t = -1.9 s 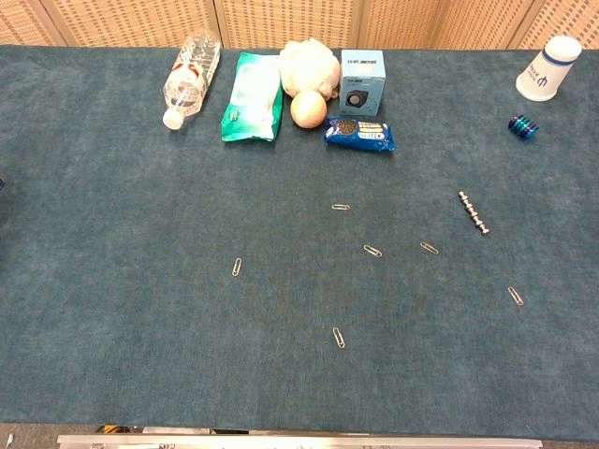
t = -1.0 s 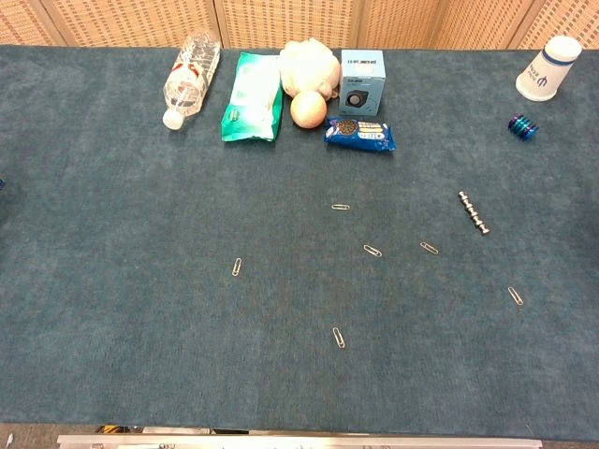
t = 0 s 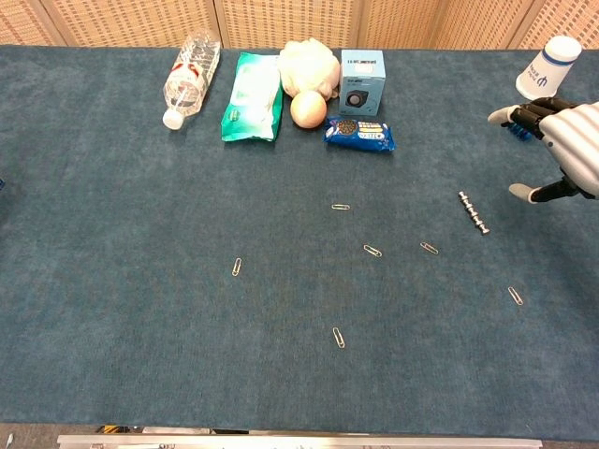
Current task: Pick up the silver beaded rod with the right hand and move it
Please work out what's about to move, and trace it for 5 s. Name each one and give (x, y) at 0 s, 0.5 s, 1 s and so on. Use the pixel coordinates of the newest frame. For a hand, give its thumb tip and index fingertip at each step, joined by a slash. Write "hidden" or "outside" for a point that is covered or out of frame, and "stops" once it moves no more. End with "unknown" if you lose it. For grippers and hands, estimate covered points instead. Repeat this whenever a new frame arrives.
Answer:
right robot hand: (510, 188)/(489, 120) (494, 196)/(474, 134) (484, 210)/(461, 152) (478, 225)/(454, 170) (479, 231)/(454, 178) (489, 223)/(465, 169) (487, 224)/(462, 169) (490, 219)/(467, 164) (489, 220)/(466, 166) (494, 218)/(471, 165) (497, 219)/(474, 166)

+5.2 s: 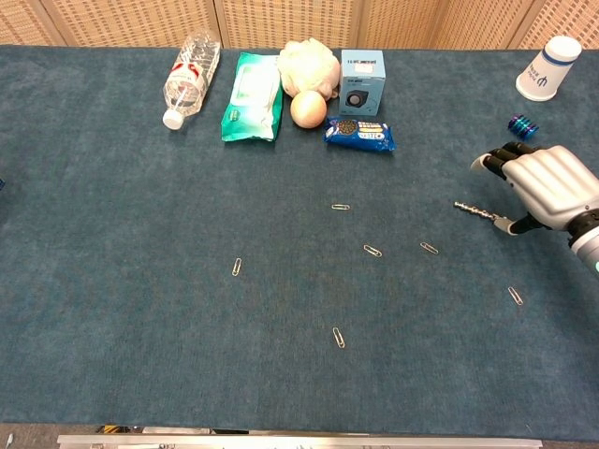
right robot hand: (495, 221)/(472, 168) (499, 219)/(476, 166) (498, 210)/(478, 154) (496, 211)/(476, 156) (498, 209)/(478, 155) (490, 202)/(470, 149) (471, 210)/(463, 174) (472, 208)/(466, 181) (469, 215)/(464, 193) (465, 218)/(462, 200) (463, 216)/(460, 201)

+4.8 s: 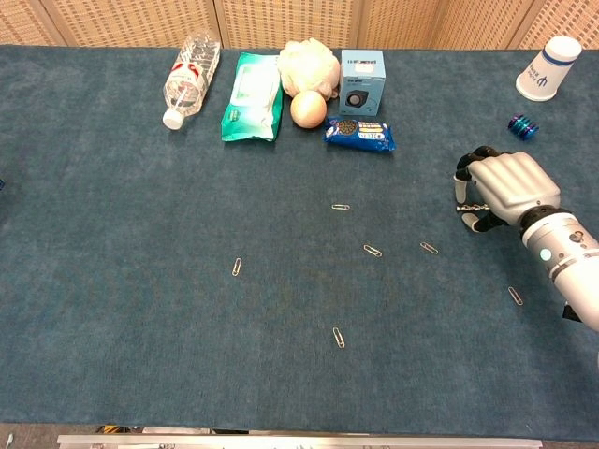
silver beaded rod: (481, 207) (481, 207) (481, 207) (481, 207) (481, 207) (481, 208) (481, 207) (486, 207) (483, 218) (480, 242) (486, 262)
right robot hand: (463, 216)/(461, 201) (463, 215)/(460, 201) (464, 214)/(461, 202) (465, 215)/(462, 203) (465, 215)/(462, 204) (463, 214)/(461, 206) (463, 213)/(461, 204) (470, 210)/(469, 200) (473, 222)/(470, 212) (474, 248)/(469, 237) (482, 268)/(476, 256)

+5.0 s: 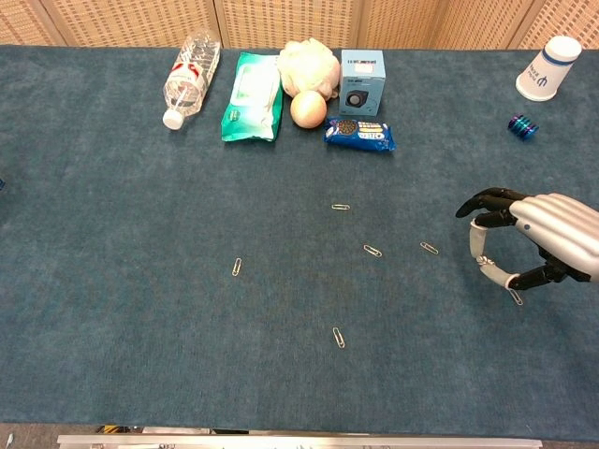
silver beaded rod: (486, 262) (504, 280) (513, 286) (519, 291) (523, 295) (526, 293) (516, 284) (488, 252) (458, 244) (443, 241) (438, 241)
metal paper clip: (516, 296) (516, 296) (516, 296) (516, 296) (516, 296) (518, 294) (509, 288) (479, 255) (455, 251) (440, 247) (436, 249)
right robot hand: (482, 268)/(476, 256) (504, 285)/(496, 274) (516, 292)/(506, 280) (523, 297)/(513, 286) (526, 300)/(517, 290) (529, 297)/(519, 288) (521, 287)/(510, 277) (491, 256)/(482, 246) (461, 245)/(452, 237) (447, 242)/(437, 233) (441, 241)/(431, 233)

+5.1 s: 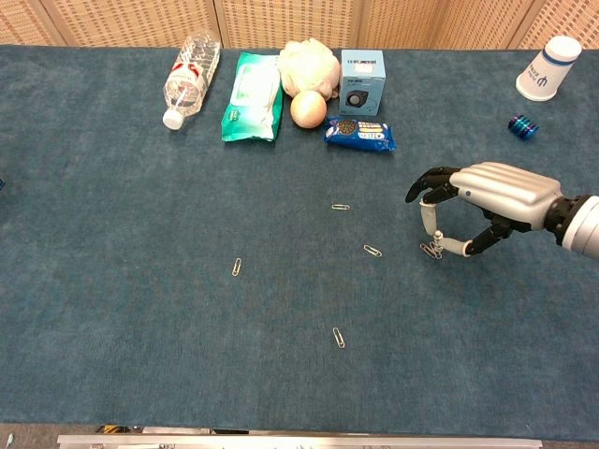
silver beaded rod: (437, 241) (420, 236) (397, 238) (385, 238) (379, 241) (383, 238) (407, 228) (470, 217) (499, 226) (466, 230) (466, 231)
metal paper clip: (435, 250) (417, 244) (396, 246) (384, 245) (378, 249) (382, 248) (402, 239) (461, 224) (492, 237) stops
metal paper clip: (429, 251) (414, 245) (398, 247) (389, 248) (382, 250) (386, 248) (407, 239) (465, 224) (498, 238) (493, 238) (492, 239)
metal paper clip: (373, 251) (373, 251) (373, 251) (372, 251) (372, 251) (378, 248) (397, 239) (455, 223) (488, 235) stops
right robot hand: (440, 241)/(431, 233) (425, 238)/(415, 228) (401, 238)/(390, 229) (389, 239)/(378, 231) (383, 241)/(373, 234) (387, 239)/(376, 231) (411, 228)/(401, 220) (475, 218)/(466, 209) (502, 226)/(494, 217) (512, 217)/(477, 159) (553, 189)/(525, 129)

